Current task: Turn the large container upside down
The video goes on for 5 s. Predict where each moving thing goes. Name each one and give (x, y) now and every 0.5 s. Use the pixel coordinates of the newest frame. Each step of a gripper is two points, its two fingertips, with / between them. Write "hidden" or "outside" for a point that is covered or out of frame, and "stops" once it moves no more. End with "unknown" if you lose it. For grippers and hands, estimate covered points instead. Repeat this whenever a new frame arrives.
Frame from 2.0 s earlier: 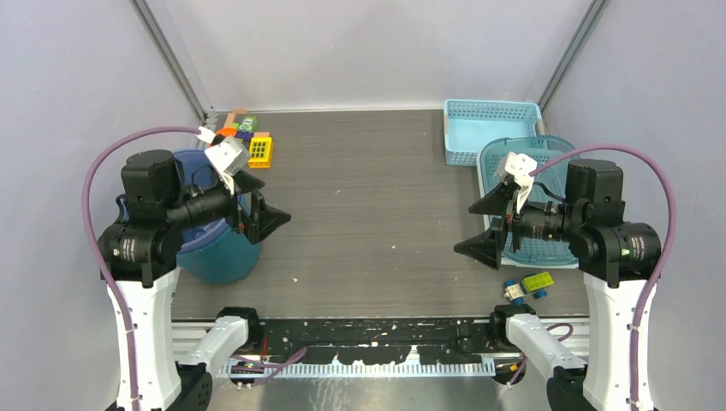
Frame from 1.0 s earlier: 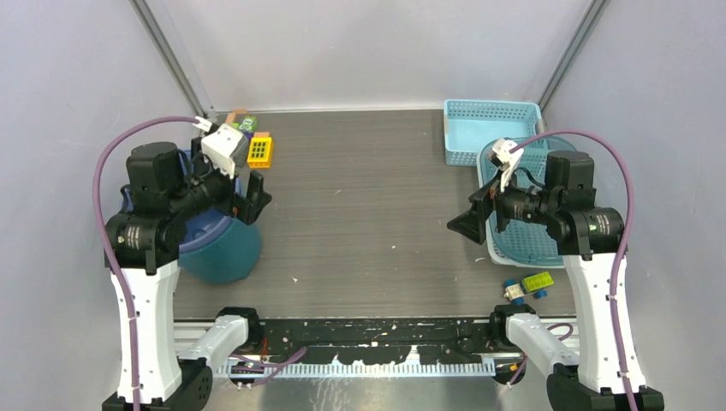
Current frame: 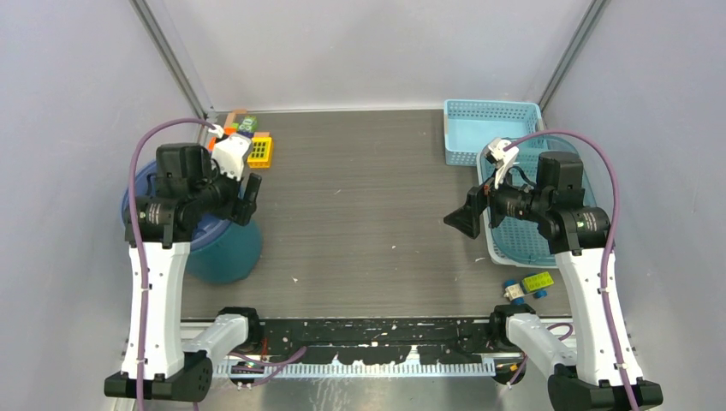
large blue bucket: (191, 215) (191, 215) (190, 209) (193, 208) (195, 207) (187, 196) (175, 179) (169, 148) (166, 116) (229, 111) (297, 103)
teal bucket: (197, 224) (197, 224) (197, 219) (203, 219) (207, 218) (209, 212) (212, 205) (214, 200) stops
robot's left gripper: (226, 192)/(255, 205) (231, 202)/(244, 208) (233, 206)/(234, 206) (230, 204)/(231, 205) (225, 201)/(227, 202) (219, 193)/(220, 194) (209, 181)/(210, 182) (201, 161)/(203, 162) (195, 142)/(198, 144) (230, 139)/(232, 141) (278, 107)/(279, 108)
robot's right gripper: (445, 218)/(466, 195) (445, 217)/(466, 195) (445, 217)/(466, 195) (445, 217)/(466, 195) (445, 217)/(466, 195) (445, 217)/(466, 195) (445, 217)/(466, 195) (445, 217)/(466, 195) (445, 218)/(466, 195) (447, 218)/(469, 195) (462, 173)/(495, 155)

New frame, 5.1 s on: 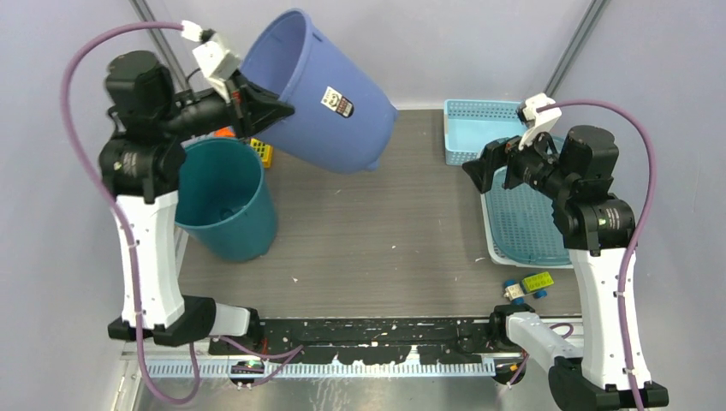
large blue bucket: (314, 99) (343, 139) (371, 180) (377, 189) (376, 189) (375, 190) (375, 190) (375, 190) (376, 190) (379, 190) (386, 195)
teal bucket: (216, 198) (216, 198) (216, 198) (216, 198) (216, 198) (215, 198) (214, 198) (201, 206) (193, 211) stops
robot's left gripper: (294, 104)/(295, 105) (370, 172)/(370, 173) (385, 212)/(385, 214) (388, 189)/(392, 227) (295, 127)/(326, 163) (271, 137)/(305, 159) (264, 145)/(299, 160) (241, 157)/(276, 172) (256, 142)/(290, 158) (300, 149)/(327, 170) (303, 133)/(331, 156)
robot's right gripper: (465, 164)/(500, 147) (463, 178)/(495, 155) (457, 214)/(474, 178) (451, 217)/(464, 178) (433, 222)/(439, 181) (408, 232)/(408, 192) (399, 238)/(399, 198) (397, 241)/(396, 201) (395, 242)/(393, 210) (389, 233)/(388, 225) (386, 224)/(386, 221)

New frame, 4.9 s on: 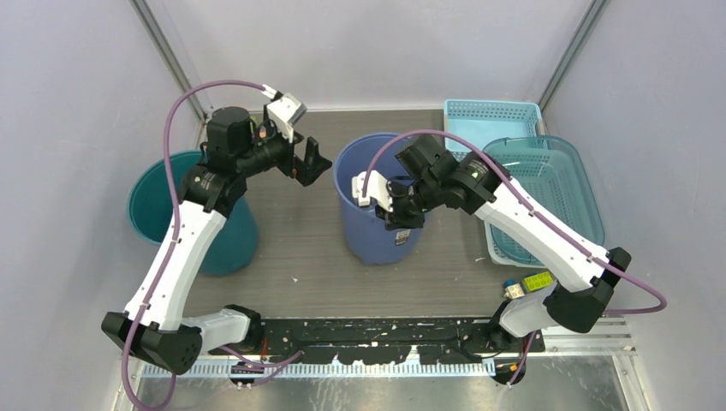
robot's left gripper: (304, 138)/(331, 161) (303, 125)/(331, 146) (309, 143)/(336, 160) (311, 159)/(339, 172) (317, 171)/(343, 178) (317, 175)/(343, 178) (317, 176)/(343, 178) (318, 177)/(344, 178) (313, 173)/(340, 176) (324, 200)/(345, 207) (326, 198)/(344, 202)
robot's right gripper: (387, 226)/(387, 223) (392, 183)/(393, 182) (405, 159)/(406, 159) (415, 161)/(416, 162) (415, 168)/(427, 170) (419, 162)/(433, 161) (423, 160)/(434, 157) (428, 160)/(434, 158) (429, 159)/(432, 158) stops

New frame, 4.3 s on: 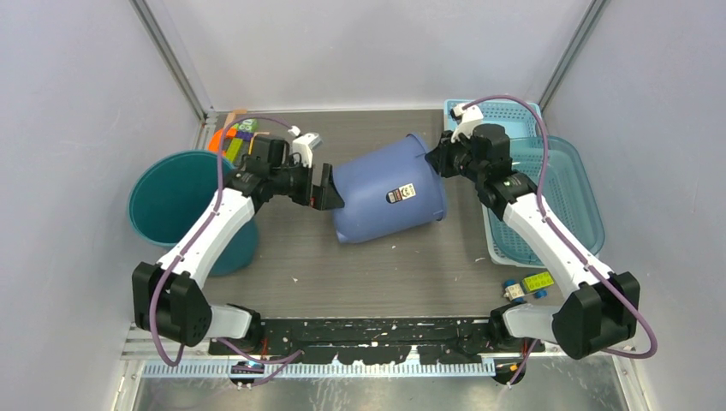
large blue bucket: (388, 191) (388, 189) (389, 188) (389, 186) (389, 183) (383, 179) (376, 178) (365, 184) (358, 189) stops
robot's left gripper: (320, 195)/(343, 203) (324, 199)/(344, 205) (328, 199)/(345, 202) (331, 198)/(346, 199) (332, 189)/(345, 189) (332, 172)/(344, 173) (331, 161)/(343, 164) (333, 146)/(344, 152) stops
robot's right gripper: (429, 156)/(432, 155) (427, 155)/(430, 154) (426, 154)/(429, 153) (427, 149)/(429, 148) (430, 144)/(432, 144) (432, 144)/(434, 145) (429, 149)/(431, 150) (421, 165)/(422, 166) (415, 179)/(416, 180) (413, 183)/(415, 184) (413, 185)/(415, 186)

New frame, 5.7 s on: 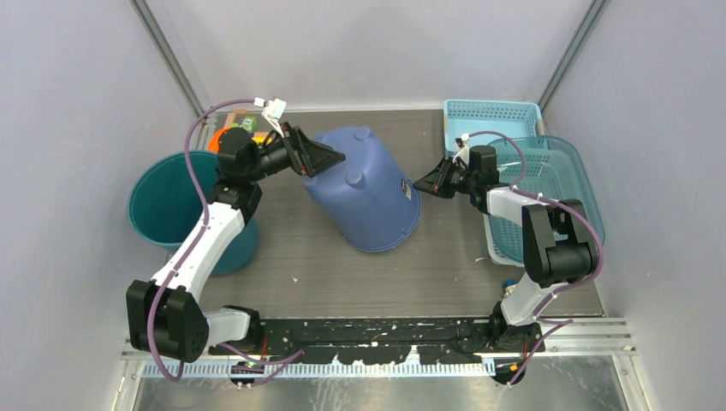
large blue bucket: (363, 188) (365, 189) (367, 193) (371, 197) (370, 198) (369, 198) (359, 188) (333, 159) (324, 148) (323, 143) (321, 126)
robot's left gripper: (333, 150)/(345, 156) (338, 148)/(350, 154) (346, 155)/(358, 160) (346, 154)/(359, 160) (333, 140)/(351, 156) (311, 172)/(326, 207) (308, 193)/(320, 229) (300, 178)/(318, 211) (302, 147)/(327, 177) (297, 126)/(320, 155) (303, 109)/(321, 134)
robot's right gripper: (414, 186)/(415, 187) (415, 188)/(416, 189) (409, 191)/(410, 192) (409, 187)/(411, 188) (412, 168)/(424, 166) (428, 217)/(441, 195) (391, 223)/(407, 204) (354, 168)/(373, 152) (413, 190)/(433, 164) (430, 217)/(449, 191) (429, 218)/(448, 193)

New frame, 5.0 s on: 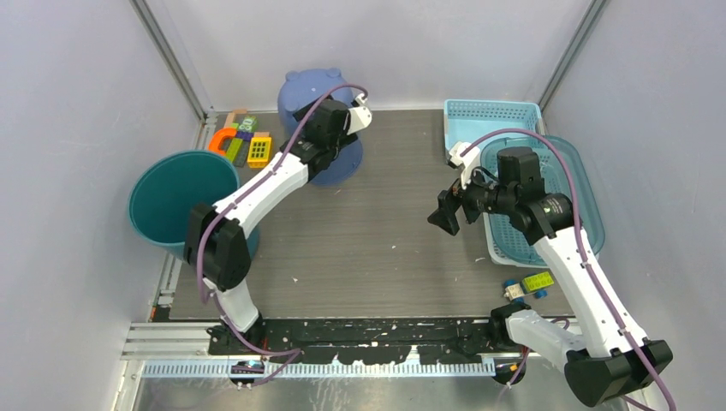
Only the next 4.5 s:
large blue bucket: (321, 127) (314, 114) stops
teal bucket: (193, 211) (193, 211) (193, 211) (193, 211) (193, 211) (202, 208) (214, 203) (259, 213) (321, 218) (351, 211)
robot's left gripper: (303, 111)/(321, 136) (296, 97)/(314, 121) (288, 91)/(314, 118) (240, 131)/(276, 158) (209, 184)/(243, 209) (225, 212)/(244, 227) (246, 217)/(248, 219) (276, 228)/(277, 230) (318, 244)/(318, 247) (352, 222)/(351, 256)
robot's right gripper: (429, 218)/(448, 193) (430, 218)/(449, 194) (430, 219)/(449, 195) (429, 221)/(446, 196) (428, 222)/(445, 197) (428, 222)/(445, 196) (427, 223)/(443, 198) (427, 219)/(438, 187) (420, 219)/(422, 184) (413, 230)/(413, 193)

